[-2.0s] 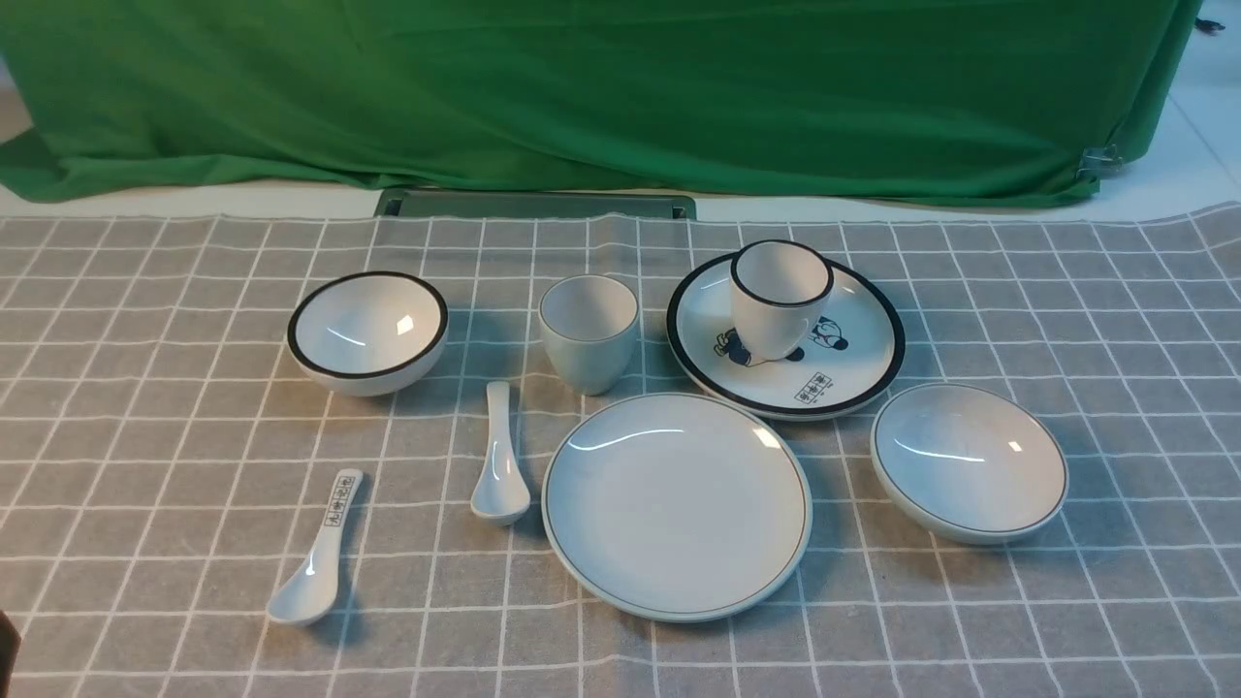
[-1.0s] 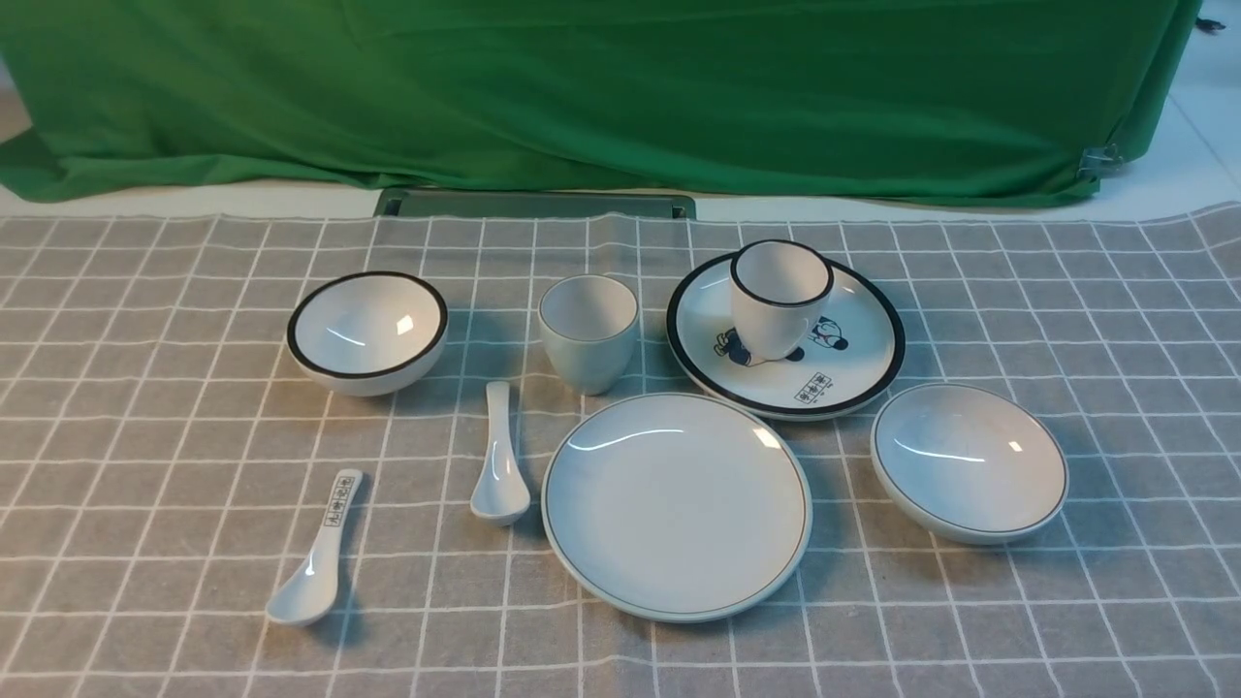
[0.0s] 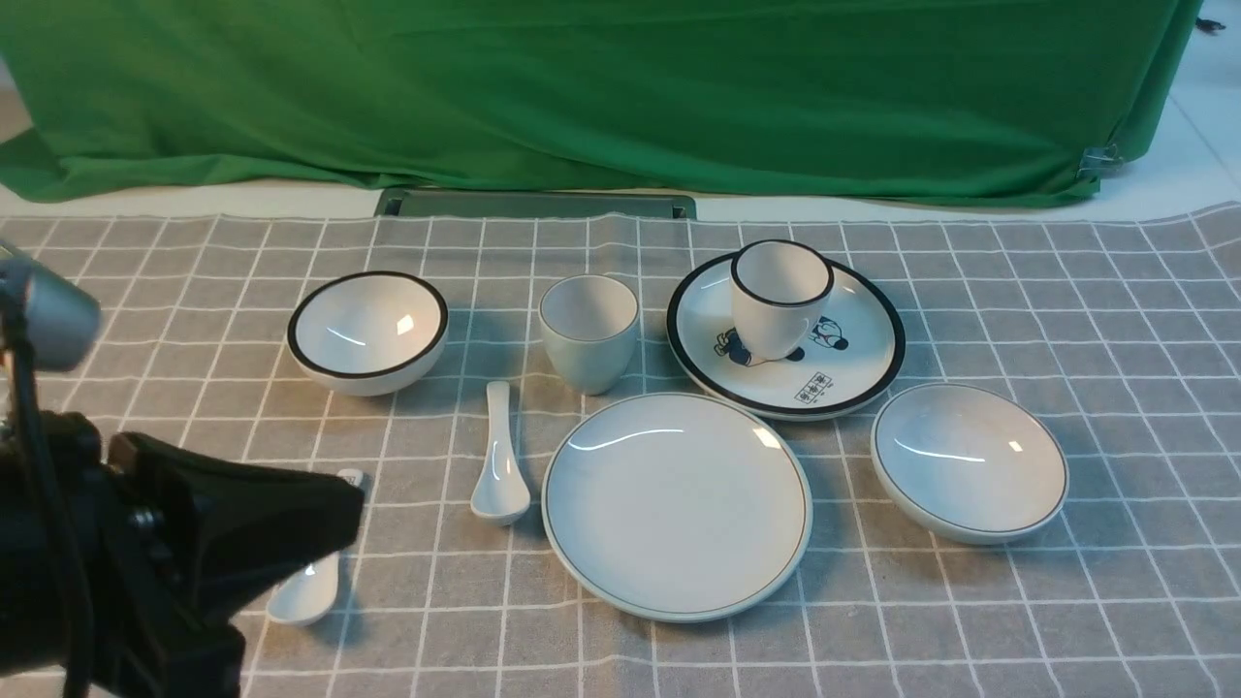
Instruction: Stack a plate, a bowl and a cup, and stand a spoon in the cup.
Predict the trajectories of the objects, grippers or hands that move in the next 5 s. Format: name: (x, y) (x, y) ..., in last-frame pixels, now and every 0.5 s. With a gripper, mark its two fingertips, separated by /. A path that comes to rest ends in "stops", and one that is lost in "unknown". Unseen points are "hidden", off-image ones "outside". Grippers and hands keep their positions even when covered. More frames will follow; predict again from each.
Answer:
white bowl with thin rim line: (968, 461) (968, 464) (968, 466) (986, 452) (947, 443) (802, 460) (676, 479) stops
robot's left gripper: (327, 502)/(330, 505) (298, 554)/(300, 557) (216, 649)/(219, 653) (217, 659)/(220, 663) (207, 681)/(209, 685) (212, 681)/(214, 685) (221, 684)/(224, 688) (293, 617)/(295, 620) (496, 408)/(498, 410) (581, 289)/(607, 324) (593, 350)/(609, 378)
robot's right gripper: outside (970, 441)/(998, 423) (857, 488)/(902, 455) (866, 482)/(881, 470) (787, 417)/(795, 408) (598, 486)/(606, 477) (556, 516)/(580, 493) (594, 496)/(638, 443) (836, 466)/(862, 433) (1057, 615)/(1085, 577) (1099, 626)/(1128, 589)

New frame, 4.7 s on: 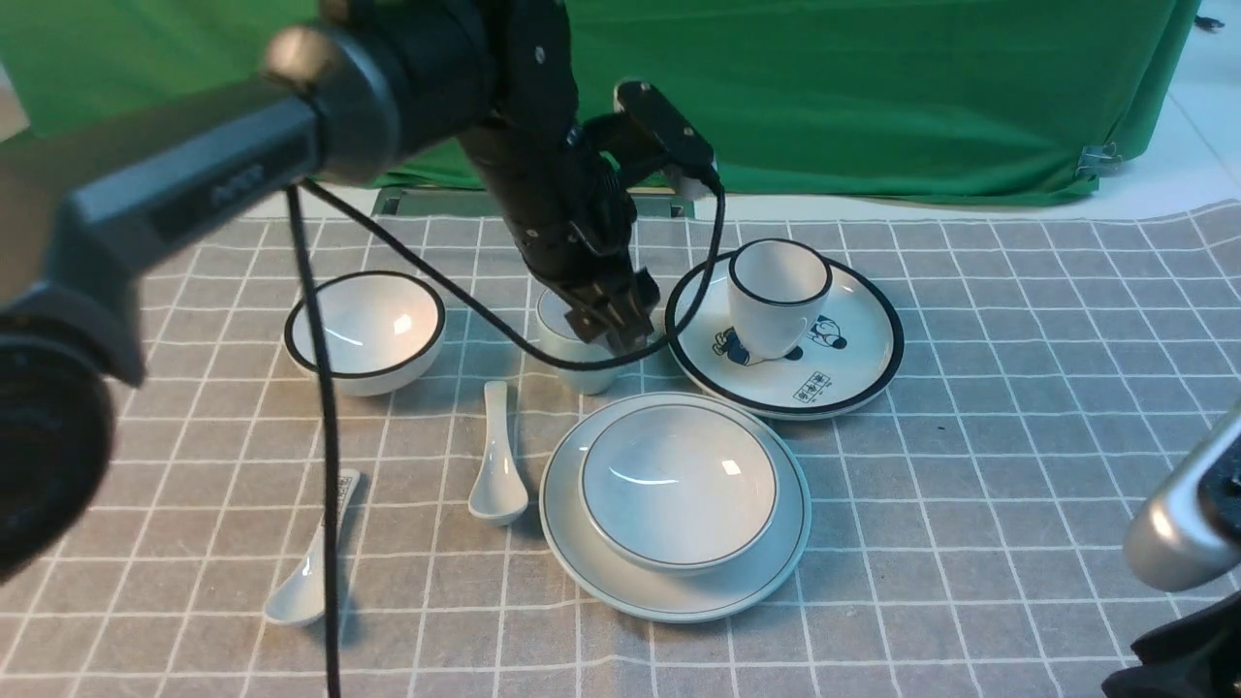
plain white cup: (589, 334) (566, 355) (617, 401) (667, 448) (673, 454) stops
plain white ceramic spoon: (500, 459) (500, 459) (500, 459) (500, 459) (500, 459) (500, 459) (500, 459) (498, 460) (484, 465) (471, 463) (601, 279)
robot's left gripper: (596, 295)/(627, 344) (589, 370)/(591, 373) (701, 471)/(703, 475) (691, 476)/(693, 480) (687, 462)/(703, 499) (623, 285)/(675, 334) (483, 391)/(519, 406) (480, 407)/(520, 423) (482, 427)/(522, 440) (508, 409)/(521, 413) (632, 210)/(648, 216)
robot's right gripper: (1090, 624)/(1119, 587) (1103, 624)/(1132, 588) (1204, 631)/(1232, 593) (1199, 681)/(1229, 645) (1197, 681)/(1227, 645) (1187, 668)/(1219, 630) (1179, 658)/(1213, 621) (1180, 660)/(1215, 624) (1186, 669)/(1220, 632) (1202, 695)/(1236, 658) (1199, 691)/(1233, 653)

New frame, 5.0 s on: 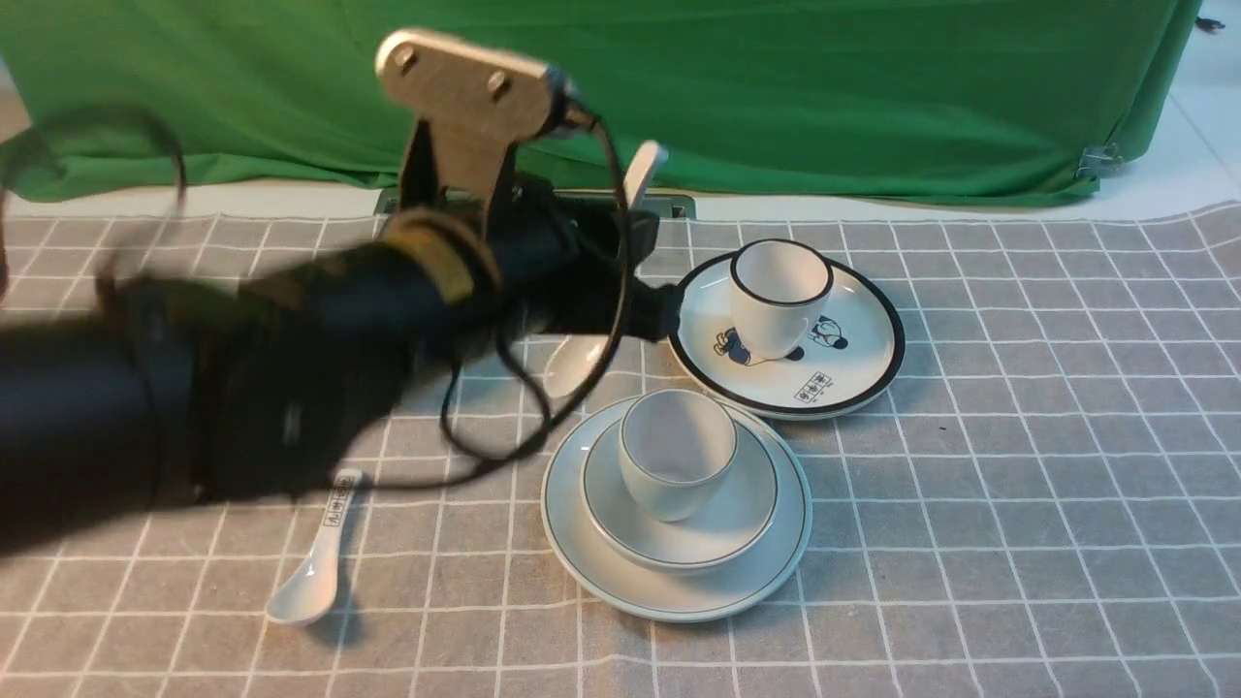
plain white ceramic spoon: (601, 279) (727, 293) (716, 382) (717, 423) stops
robot's left gripper: (632, 210)/(648, 216) (741, 250)/(756, 258) (740, 333)/(753, 341) (713, 335)/(763, 366) (623, 284)/(660, 305) (213, 438)/(214, 439) (231, 575)/(232, 577) (235, 586)/(237, 588) stops
robot's right gripper: (1199, 691)/(1233, 653) (1187, 672)/(1221, 634) (1187, 671)/(1221, 634) (1190, 677)/(1225, 640) (1227, 592)/outside outside outside outside outside outside outside

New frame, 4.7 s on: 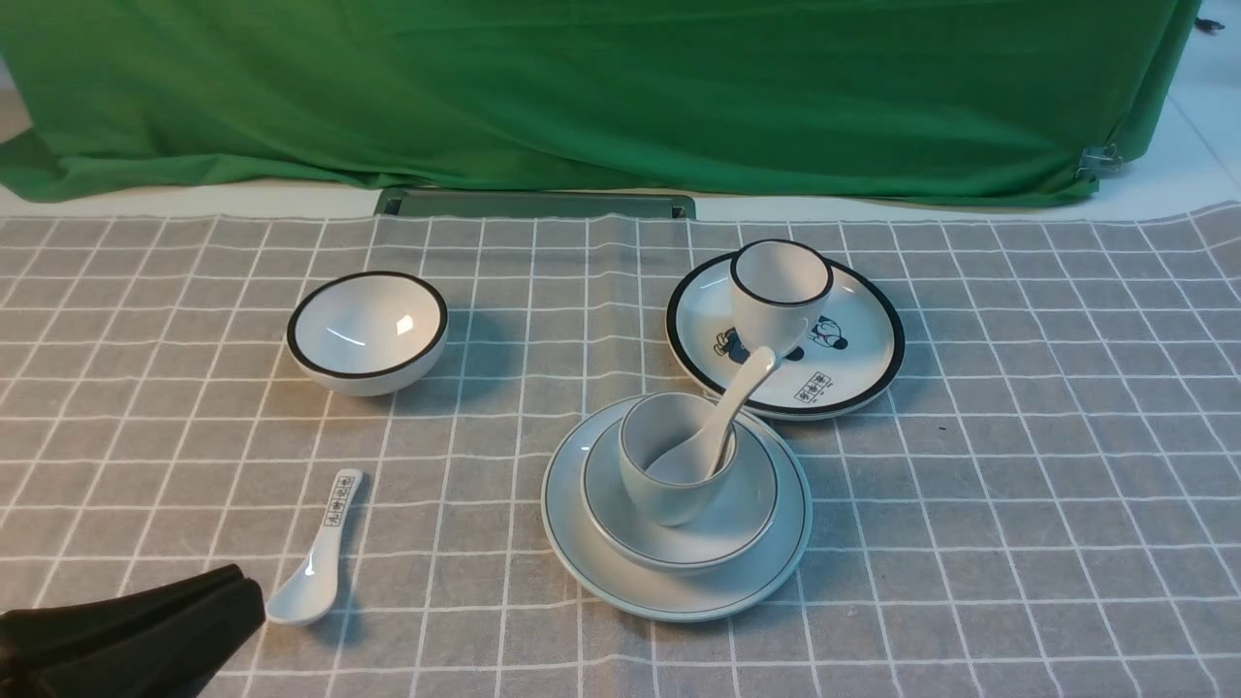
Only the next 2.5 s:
robot's left gripper: (235, 589)/(237, 591) (225, 581)/(227, 583) outside outside (40, 632)/(43, 632) (36, 632)/(39, 632)

